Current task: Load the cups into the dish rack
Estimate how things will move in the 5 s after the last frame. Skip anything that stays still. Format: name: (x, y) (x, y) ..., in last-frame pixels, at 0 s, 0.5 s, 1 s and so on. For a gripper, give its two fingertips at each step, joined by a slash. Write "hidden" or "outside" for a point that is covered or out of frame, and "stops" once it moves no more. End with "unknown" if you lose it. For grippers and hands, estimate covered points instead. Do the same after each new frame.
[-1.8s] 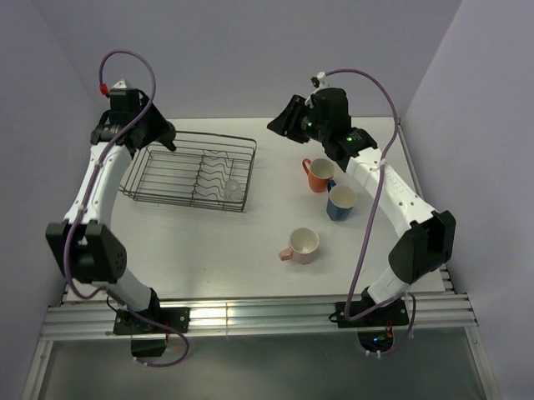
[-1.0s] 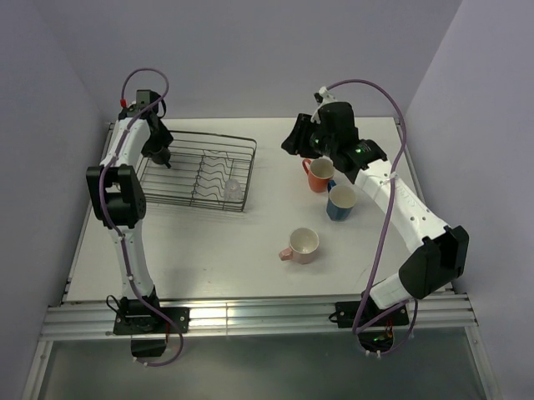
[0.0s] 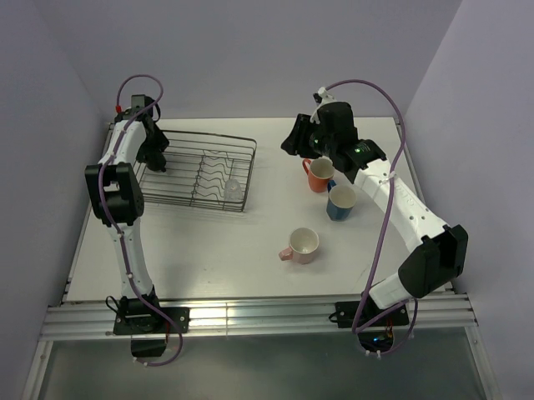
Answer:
orange mug: (320, 175) (320, 175) (320, 175) (320, 175) (320, 175) (320, 175) (320, 175) (319, 171) (300, 141) (242, 152) (231, 142)
robot's left gripper: (144, 162)/(161, 152) (144, 162)/(163, 150) (139, 155)/(161, 142) (137, 155)/(161, 140) (159, 140)/(185, 126) (164, 147)/(190, 135) (166, 152)/(192, 140) (174, 153)/(198, 142) (197, 152)/(215, 145) (206, 148)/(222, 146) (222, 149)/(235, 155)
robot's right gripper: (282, 146)/(293, 147) (282, 146)/(293, 147) (284, 146)/(294, 148) (295, 149)/(308, 151) (303, 162)/(316, 163) (306, 168)/(317, 169) (310, 172)/(313, 172) (313, 167)/(313, 167) (295, 132)/(295, 132) (246, 141)/(246, 141) (240, 132)/(240, 132)

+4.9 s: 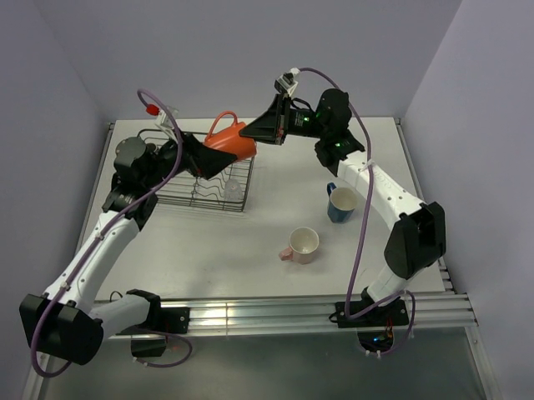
orange mug: (231, 142) (230, 143) (229, 143) (225, 143) (214, 136) (186, 128) (169, 138) (169, 154) (174, 160) stops
robot's left gripper: (222, 149)/(235, 155) (219, 149)/(232, 157) (220, 151)/(230, 157) (214, 153)/(227, 155) (200, 148)/(217, 147) (159, 127)/(179, 117) (154, 141)/(176, 135) (158, 158)/(179, 153) (163, 162)/(184, 158) stops
robot's right gripper: (240, 133)/(240, 133) (240, 134)/(240, 134) (239, 135)/(239, 135) (239, 133)/(240, 137) (253, 128)/(257, 133) (270, 135)/(277, 139) (278, 141)/(286, 144) (278, 144)/(287, 147) (279, 147)/(288, 150) stops

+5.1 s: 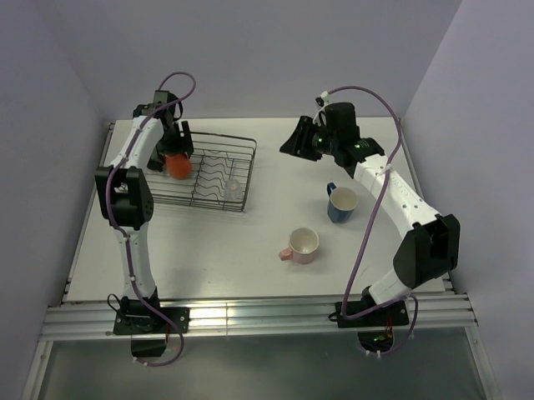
pink mug: (302, 246) (302, 246) (302, 246) (302, 246) (302, 246) (302, 245) (301, 243) (273, 189) (241, 152) (240, 145) (243, 141)
robot's left gripper: (164, 162)/(189, 157) (161, 156)/(188, 151) (150, 143)/(179, 136) (146, 148)/(177, 137) (162, 156)/(191, 147) (166, 156)/(194, 148) (169, 160)/(197, 152) (196, 145)/(215, 142) (218, 132)/(223, 138) (225, 138)/(228, 146) (226, 144)/(229, 144)
robot's right gripper: (281, 149)/(290, 152) (282, 150)/(291, 153) (286, 154)/(296, 156) (275, 214)/(286, 212) (284, 233)/(297, 231) (283, 240)/(296, 238) (290, 238)/(290, 238) (269, 180)/(269, 180) (248, 140)/(248, 140) (252, 135)/(252, 135) (255, 133)/(254, 133)

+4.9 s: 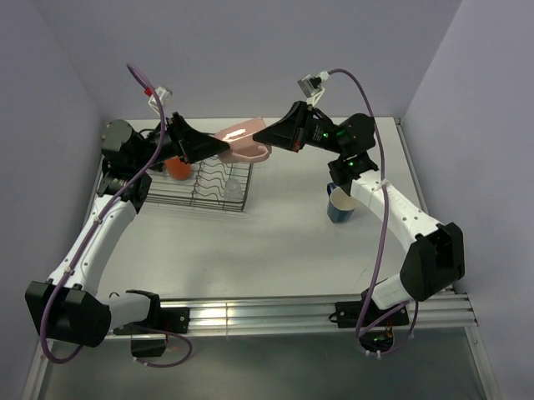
pink mug: (243, 142) (245, 138) (232, 147) (236, 144) (235, 144) (230, 144) (180, 118) (145, 165) (141, 167) (144, 171) (149, 174)
robot's left gripper: (226, 143)/(229, 144) (231, 147)/(230, 142) (235, 147)/(230, 139) (237, 150)/(232, 140) (236, 150)/(231, 142) (227, 151)/(224, 141) (163, 125)/(178, 113) (127, 172)/(152, 161) (122, 169)/(147, 159) (130, 173)/(153, 163) (135, 176)/(158, 167)
robot's right gripper: (254, 135)/(253, 134) (257, 134)/(256, 134) (244, 146)/(244, 146) (246, 144)/(246, 144) (246, 144)/(246, 143) (253, 132)/(259, 126) (272, 130)/(285, 129) (276, 136)/(291, 136) (275, 140)/(290, 140) (275, 142)/(290, 141) (276, 146)/(291, 145)

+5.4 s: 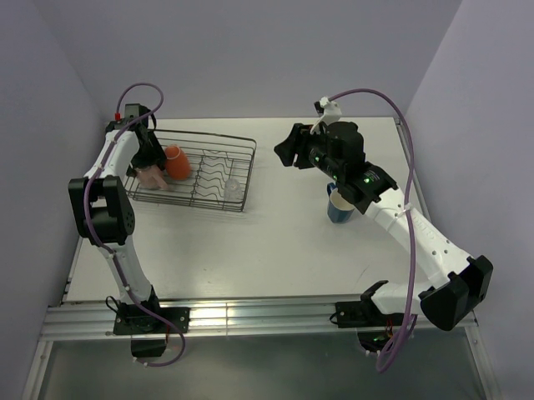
robot's left gripper: (135, 176)/(158, 167) (135, 176)/(158, 167) (137, 178)/(159, 169) (138, 180)/(160, 169) (138, 182)/(160, 171) (136, 186)/(158, 175) (135, 185)/(156, 173) (133, 184)/(155, 173) (132, 183)/(153, 172) stops
robot's right gripper: (276, 147)/(292, 146) (276, 148)/(292, 147) (276, 148)/(292, 147) (275, 149)/(291, 148) (274, 153)/(290, 151) (273, 158)/(288, 155) stops

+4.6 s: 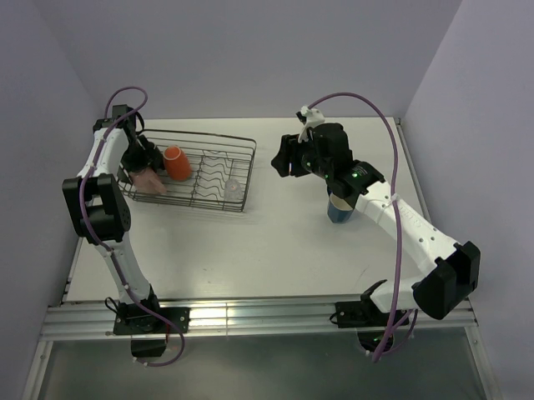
robot's left gripper: (131, 184)/(153, 172) (129, 184)/(153, 171) (127, 178)/(151, 165) (131, 177)/(151, 166) (135, 180)/(154, 168) (134, 180)/(154, 167) (132, 175)/(154, 162) (130, 172)/(152, 157) (124, 154)/(149, 138) (159, 159)/(184, 146) (171, 155)/(197, 144)
robot's right gripper: (273, 162)/(288, 158) (272, 162)/(288, 158) (272, 162)/(288, 159) (272, 163)/(288, 159) (272, 163)/(287, 159) (272, 163)/(287, 159) (272, 164)/(287, 160) (272, 165)/(287, 161) (276, 167)/(291, 163) (289, 159)/(307, 158) (304, 181)/(321, 182)

